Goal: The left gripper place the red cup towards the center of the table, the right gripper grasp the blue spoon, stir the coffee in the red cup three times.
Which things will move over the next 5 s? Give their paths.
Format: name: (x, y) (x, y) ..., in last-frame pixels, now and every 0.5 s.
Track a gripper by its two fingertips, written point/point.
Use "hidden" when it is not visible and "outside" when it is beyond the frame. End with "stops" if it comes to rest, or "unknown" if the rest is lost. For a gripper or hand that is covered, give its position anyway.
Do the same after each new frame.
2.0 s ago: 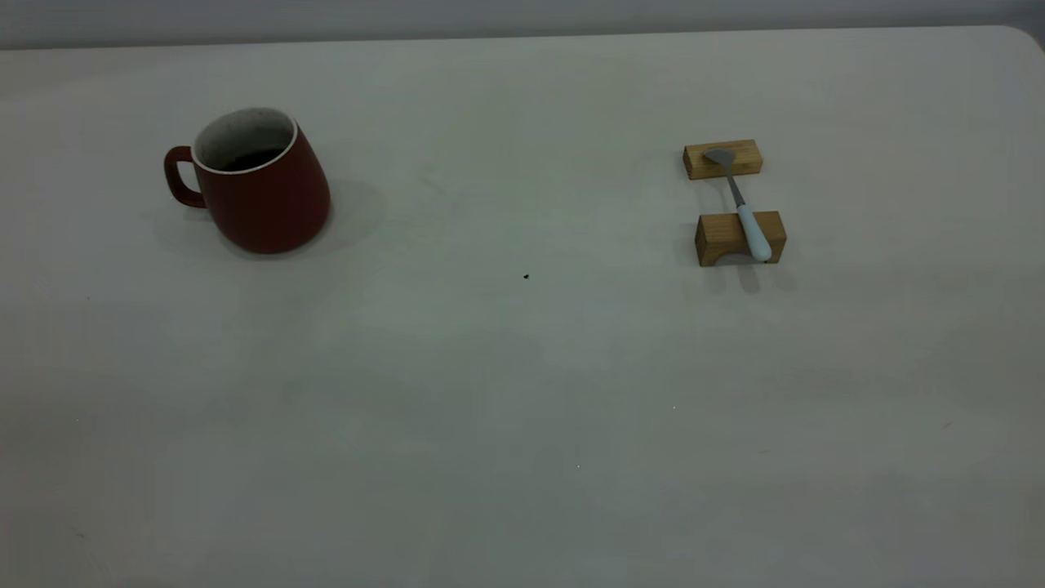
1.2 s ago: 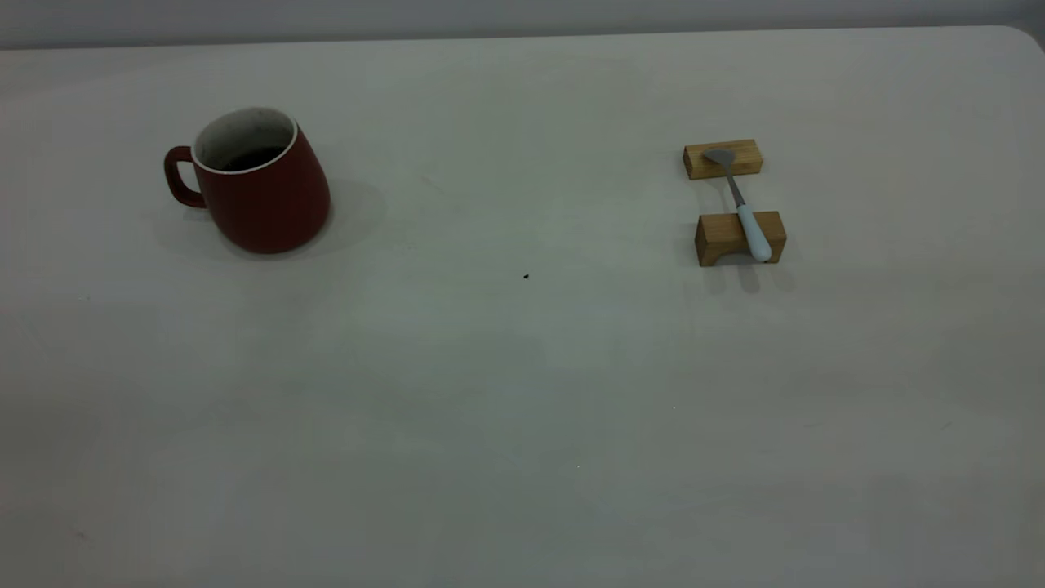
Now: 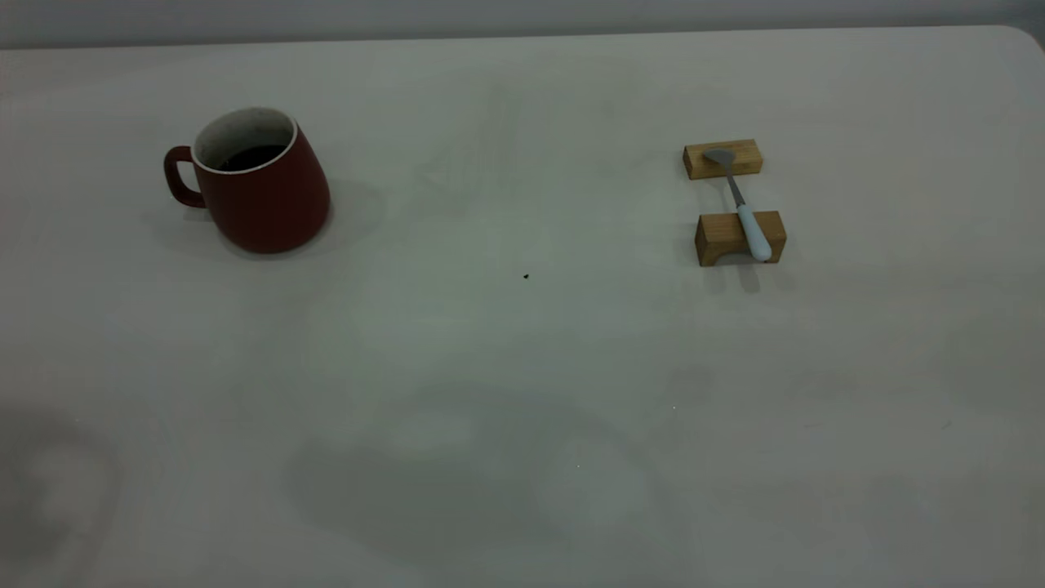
red cup: (255, 180) (255, 180) (255, 180) (255, 180) (255, 180) (261, 184) (322, 202) (411, 222) (450, 230) stops
robot's left gripper: outside outside (80, 81)/(89, 131) (164, 119)/(150, 173) (194, 132)/(180, 185) (194, 165)/(190, 182) (251, 190)/(246, 206) (351, 206)/(346, 223) (386, 207)/(381, 226) (384, 176)/(371, 232) outside

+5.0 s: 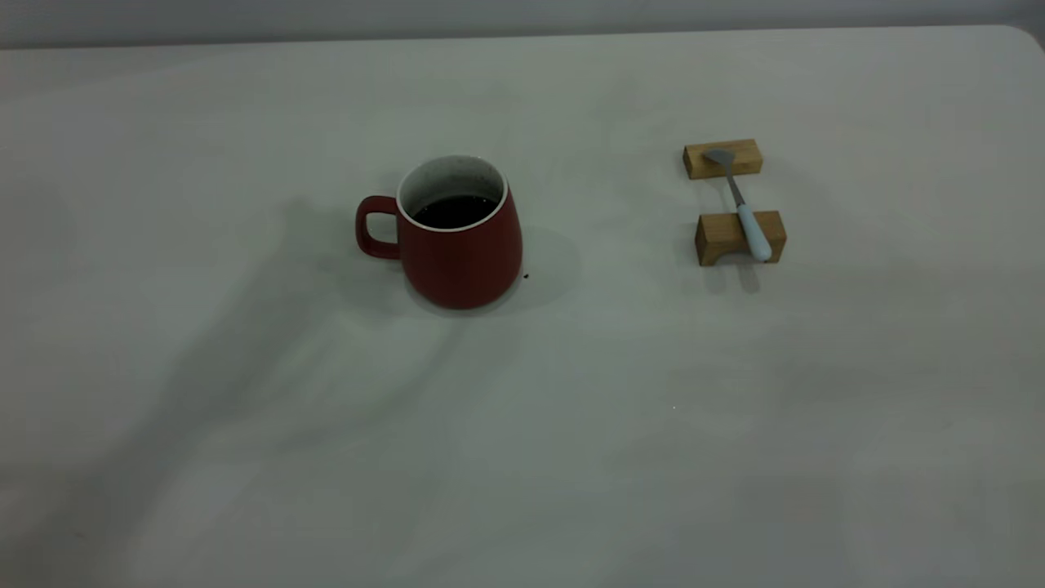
robot's right gripper: outside outside outside outside outside outside outside outside (1025, 63)/outside (796, 195)/(871, 190) (733, 239)/(797, 229)

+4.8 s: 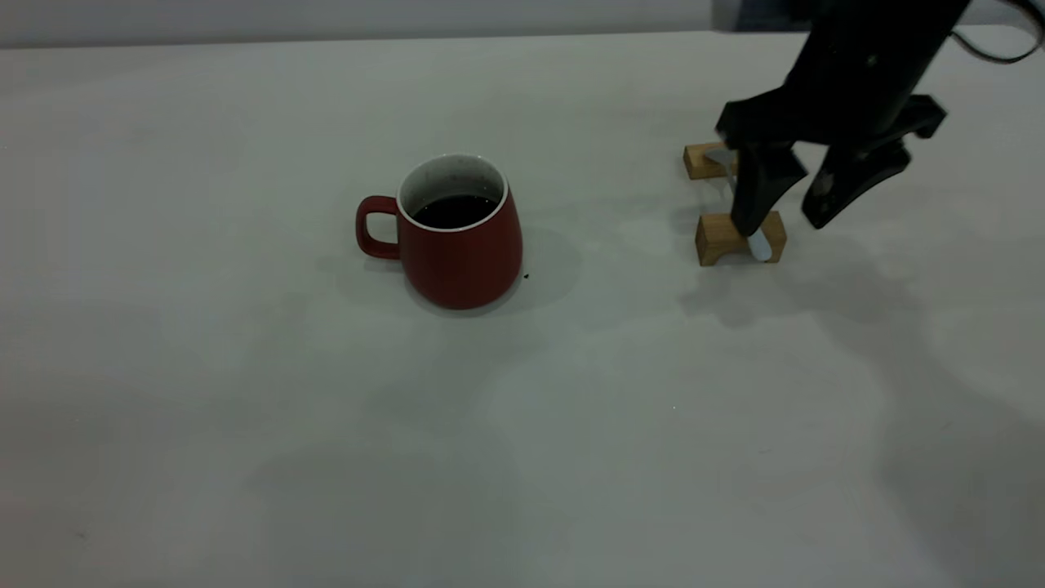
blue-handled spoon: (741, 206) (741, 178) (741, 150) (741, 122) hidden hidden hidden (424, 168) (462, 177) (459, 172) (446, 171)
small flat wooden block: (723, 158) (760, 144) (796, 129) (833, 115) stops
robot's right gripper: (743, 222)/(810, 214) (739, 247)/(800, 234) (750, 257)/(795, 245) (762, 190)/(774, 187) outside outside (355, 7)/(351, 19) (371, 103)/(368, 113) (400, 106)/(399, 116) (366, 103)/(364, 112) (423, 113)/(421, 121)

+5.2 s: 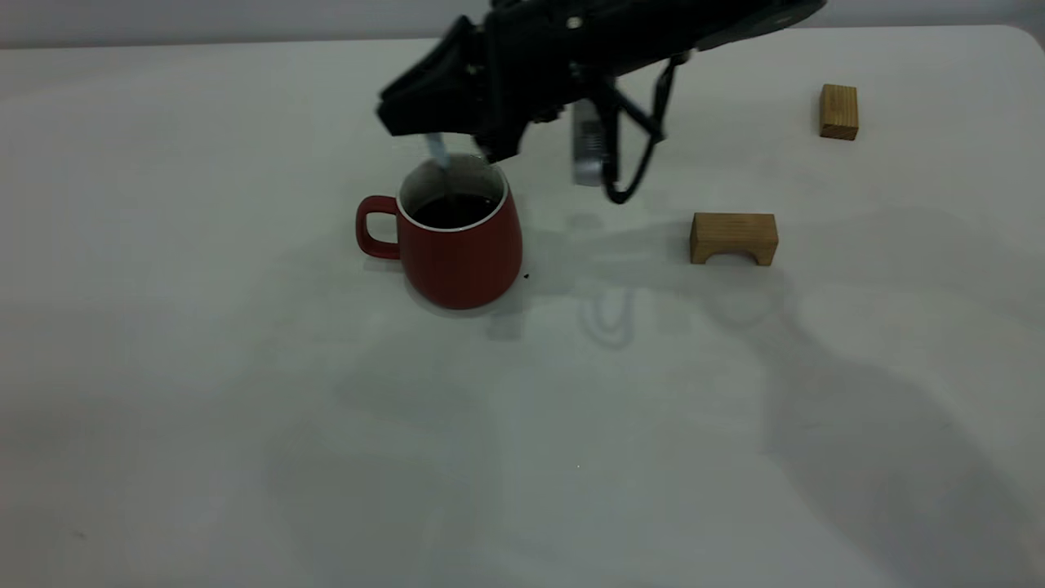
blue-handled spoon: (444, 173) (439, 181) (432, 189) (420, 193) (408, 198) stops
robot's right gripper: (392, 109)/(390, 118) (419, 124)/(418, 132) (397, 117)/(397, 128) (407, 130)/(407, 139) (391, 101)/(399, 149) outside outside outside outside outside outside

